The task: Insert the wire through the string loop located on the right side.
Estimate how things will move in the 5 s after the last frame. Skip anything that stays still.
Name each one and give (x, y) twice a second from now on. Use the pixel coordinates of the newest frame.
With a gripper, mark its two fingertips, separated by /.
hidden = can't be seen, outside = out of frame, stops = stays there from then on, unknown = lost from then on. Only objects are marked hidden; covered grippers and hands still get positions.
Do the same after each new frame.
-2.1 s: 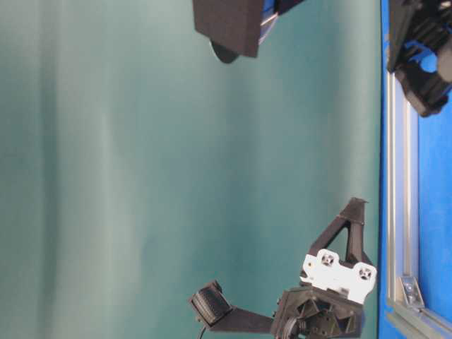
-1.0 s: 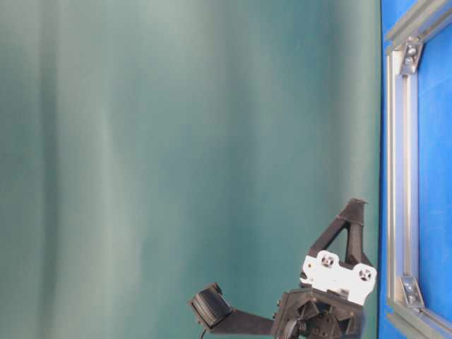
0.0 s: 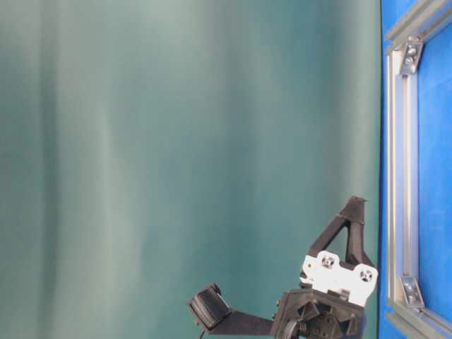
left gripper: (362, 198)/(359, 198) (361, 198)/(358, 197) (361, 198)/(358, 197) (361, 198)/(358, 197) (361, 198)/(358, 197) (361, 198)/(358, 197) (365, 194)/(362, 193) (368, 191)/(365, 190) (381, 186)/(377, 184) (447, 193)/(442, 191) (438, 124)/(433, 123)

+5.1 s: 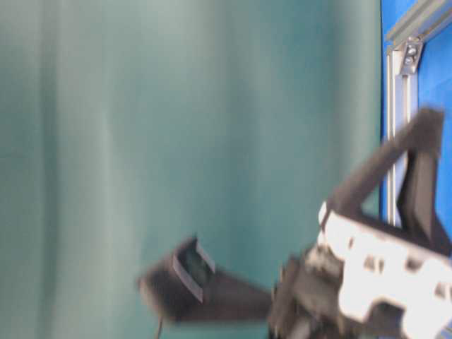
left gripper: (436, 112)/(431, 110) (429, 3)/(424, 2) (431, 3)/(427, 1) outside outside outside outside outside outside outside outside

